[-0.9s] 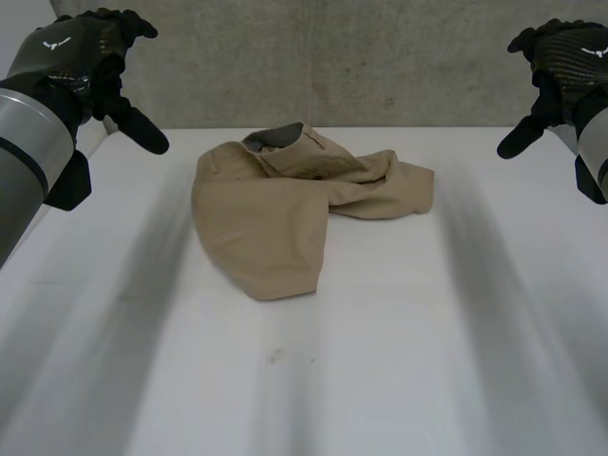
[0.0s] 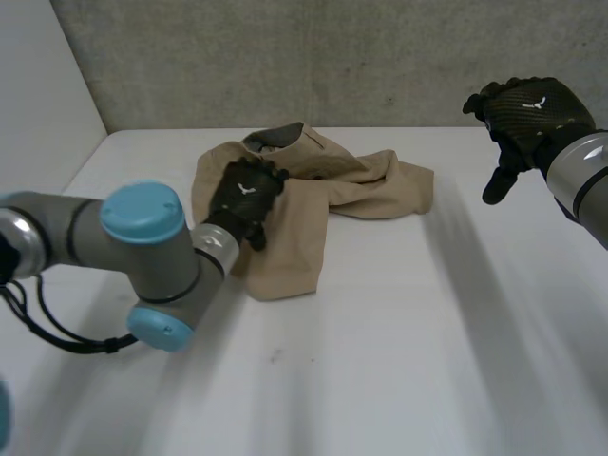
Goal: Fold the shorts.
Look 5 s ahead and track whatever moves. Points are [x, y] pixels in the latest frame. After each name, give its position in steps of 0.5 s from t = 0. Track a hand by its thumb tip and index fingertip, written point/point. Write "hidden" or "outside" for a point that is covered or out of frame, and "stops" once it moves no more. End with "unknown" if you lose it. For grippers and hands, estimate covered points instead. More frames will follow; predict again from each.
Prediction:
khaki shorts: [295, 198] [296, 197] [297, 197] [312, 211] [349, 249] [368, 274] [361, 284] [353, 293] [368, 285] [376, 282] [356, 259]
left black robot hand: [258, 246]/[286, 175] [277, 238]/[301, 187] [296, 231]/[315, 199] [320, 214]/[338, 190] [352, 185]/[372, 151] [345, 201]/[366, 156] [280, 284]/[299, 227] [216, 368]/[233, 297] [250, 382]/[269, 313] [277, 376]/[295, 330] [188, 206]/[193, 181]
right black robot hand: [489, 198]/[465, 109] [487, 206]/[463, 119] [485, 214]/[461, 130] [481, 217]/[458, 137] [476, 211]/[452, 140] [469, 222]/[445, 160] [460, 259]/[436, 205] [450, 296]/[426, 250] [474, 263]/[467, 242] [482, 259]/[474, 238] [450, 260]/[442, 235]

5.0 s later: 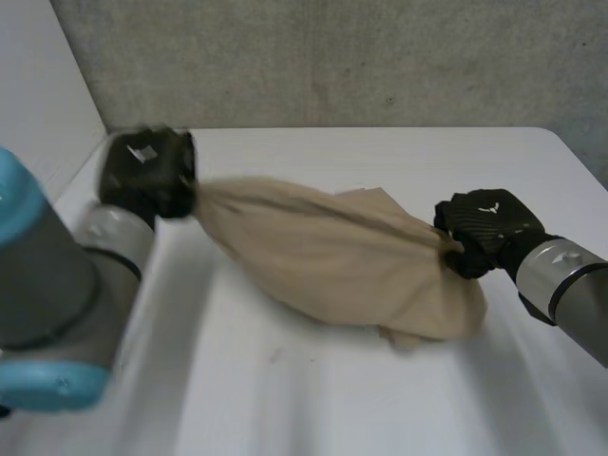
khaki shorts: [356, 259] [321, 157] [313, 202] [305, 247] [288, 276] [231, 239] [175, 202] [210, 254] [269, 328] stops
left black robot hand: [188, 206]/[193, 181] [95, 27]/[110, 3] [115, 124]/[132, 76] [135, 221]/[153, 150] [148, 276]/[166, 193] [134, 165]/[148, 110] [121, 54]/[130, 28] [201, 139]/[221, 80] [304, 274]/[340, 166] [211, 233]/[217, 107] [141, 313]/[159, 214]
right black robot hand: [450, 260]/[442, 235] [502, 91]/[500, 59] [475, 143]/[465, 89] [449, 195]/[430, 120] [429, 239]/[402, 147] [432, 252]/[404, 161] [435, 265]/[405, 175] [449, 267]/[417, 177] [467, 265]/[432, 177] [419, 293]/[366, 199] [379, 373]/[300, 291]

